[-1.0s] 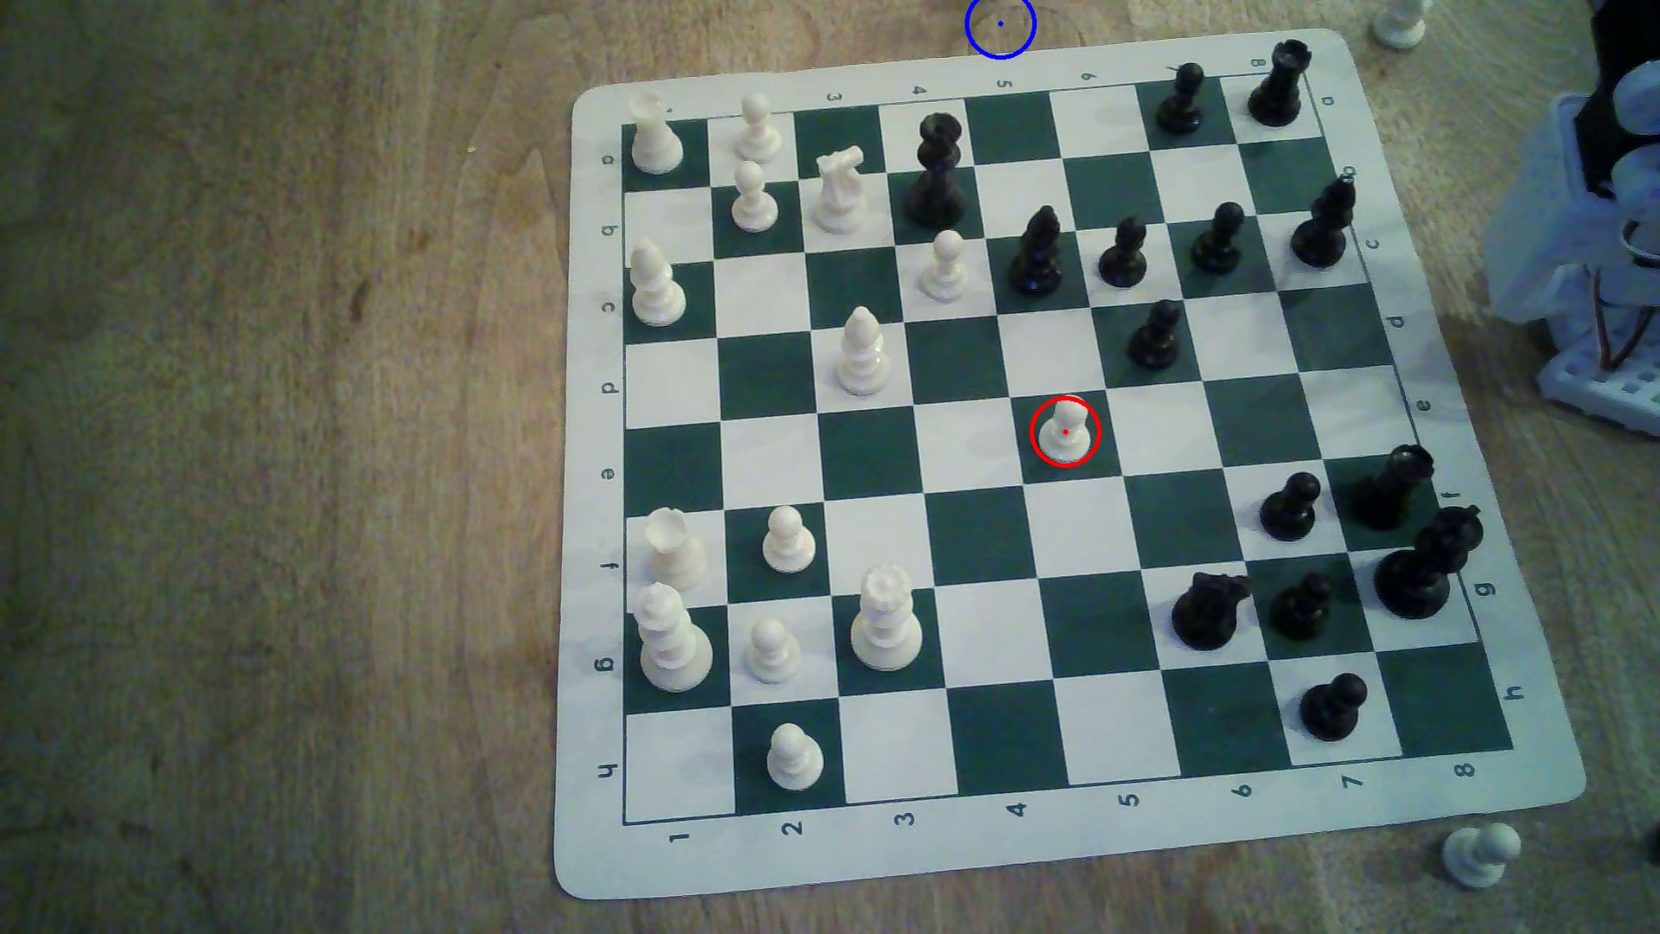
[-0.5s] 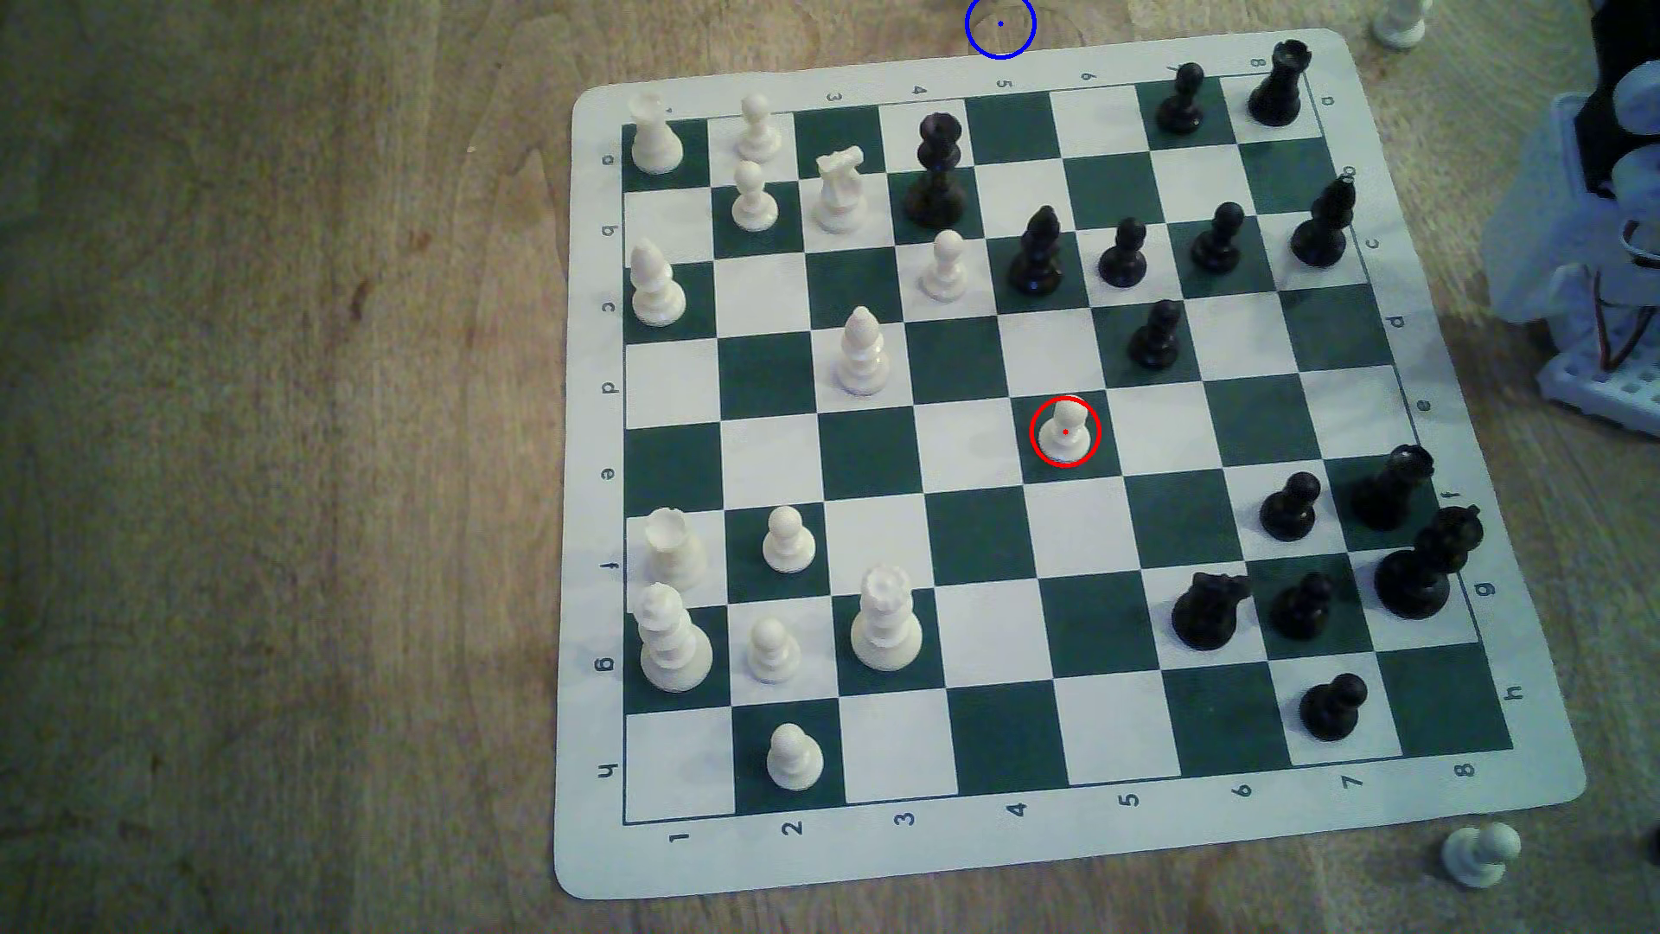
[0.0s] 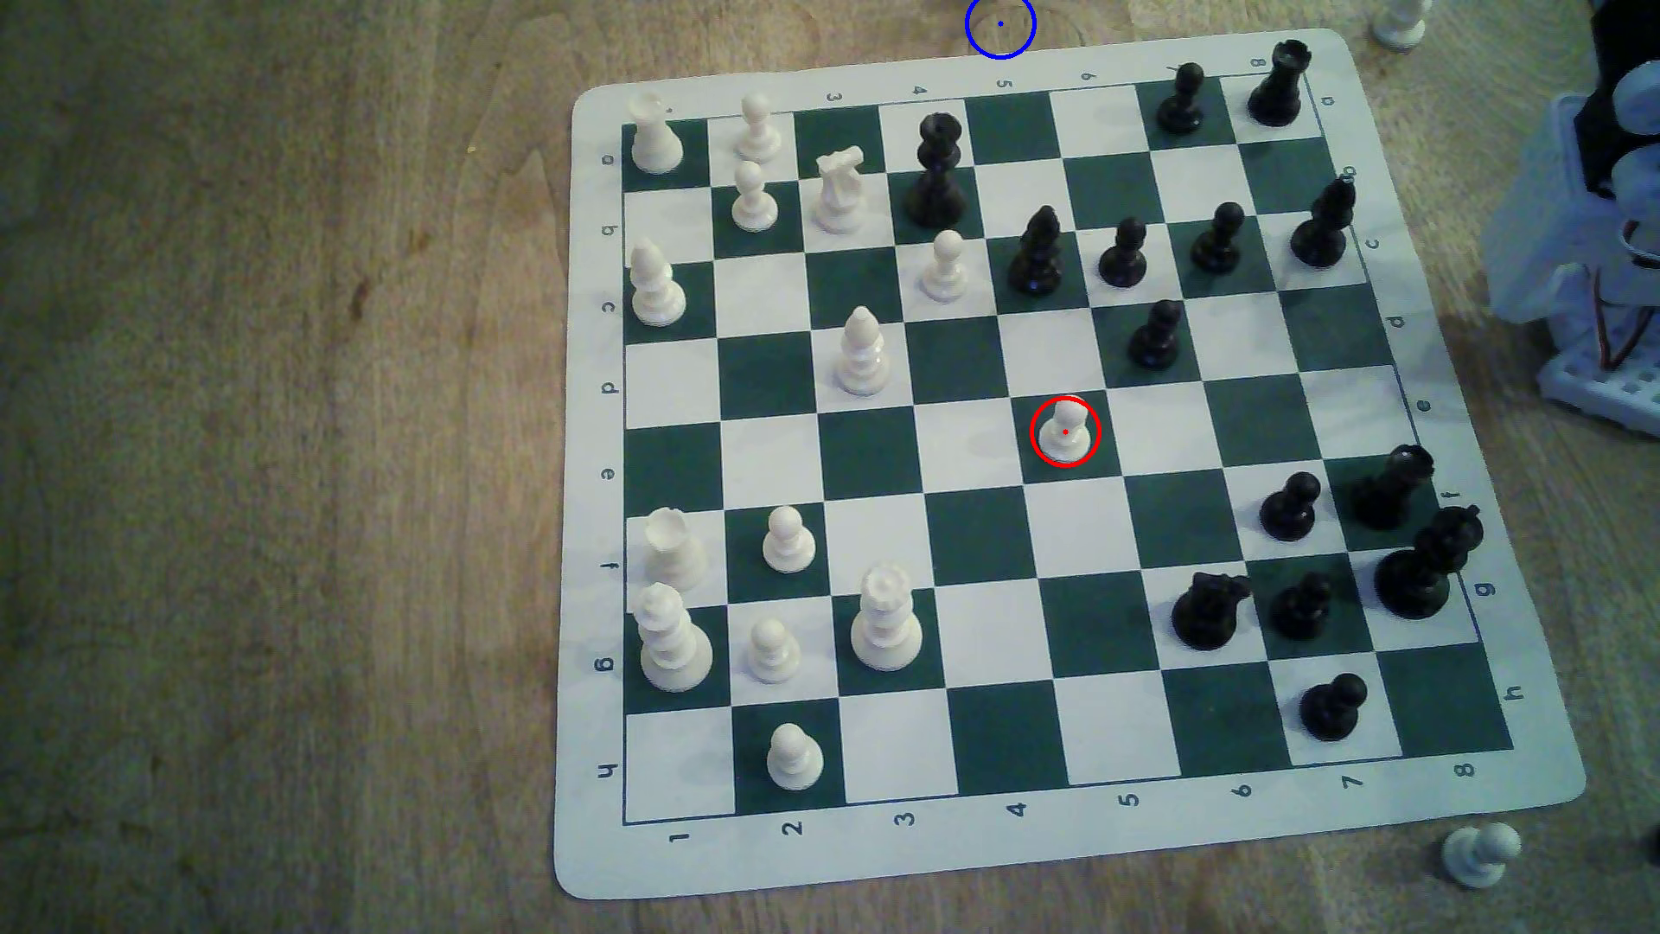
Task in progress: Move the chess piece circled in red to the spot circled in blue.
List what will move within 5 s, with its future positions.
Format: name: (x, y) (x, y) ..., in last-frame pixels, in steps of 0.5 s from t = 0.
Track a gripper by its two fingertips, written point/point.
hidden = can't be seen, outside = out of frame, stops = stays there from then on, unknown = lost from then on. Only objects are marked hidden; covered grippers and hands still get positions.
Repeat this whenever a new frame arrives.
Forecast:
white pawn: (1066, 431) (1066, 431) (1066, 431) (1066, 431) (1066, 431) (1066, 431) (1066, 431) (1066, 431) (1066, 431) (1063, 426) (1035, 366)
gripper: outside outside outside (1189, 63)/(1193, 80) (1183, 348)/(1207, 410) (1156, 366)/(1172, 413) (1066, 396)/(1080, 447) (1050, 416)/(1064, 465) (1035, 430)/(1045, 472) (1038, 414)/(1046, 449) (1043, 416)/(1045, 424)

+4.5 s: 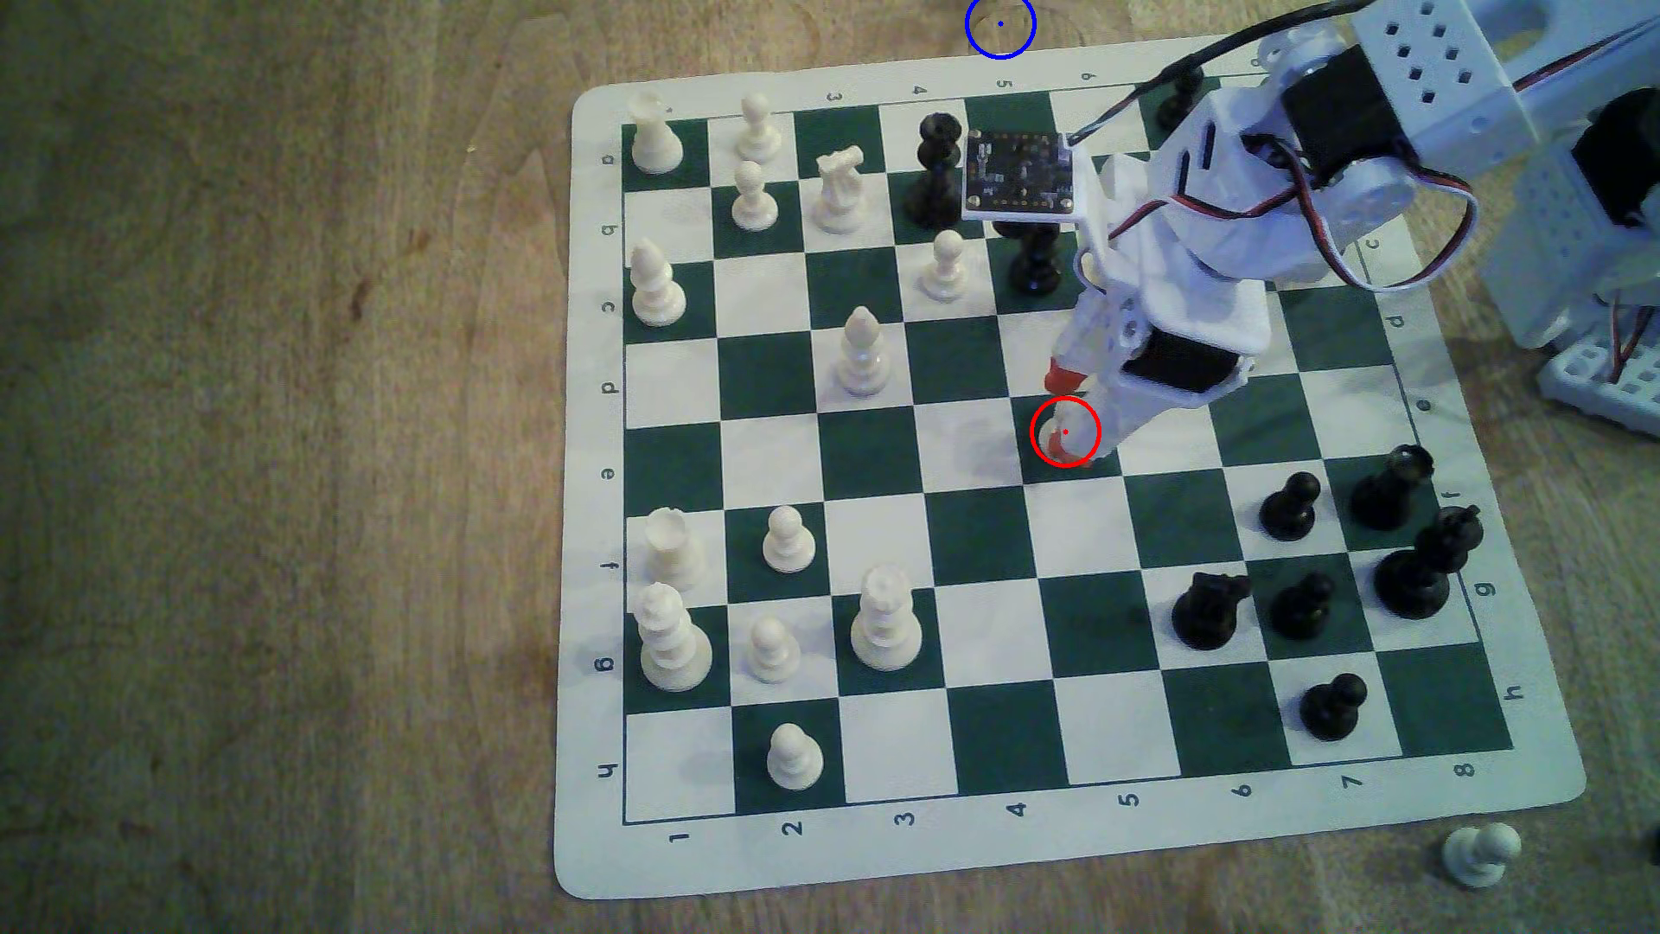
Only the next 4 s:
white pawn: (1063, 426) (1035, 366) (1006, 306) hidden hidden (985, 14) stops
gripper: (1038, 414)/(1046, 449) (1043, 416)/(1045, 424) (993, 321)/(994, 329) outside outside outside/(955, 6) outside/(946, 17) outside/(937, 22) outside

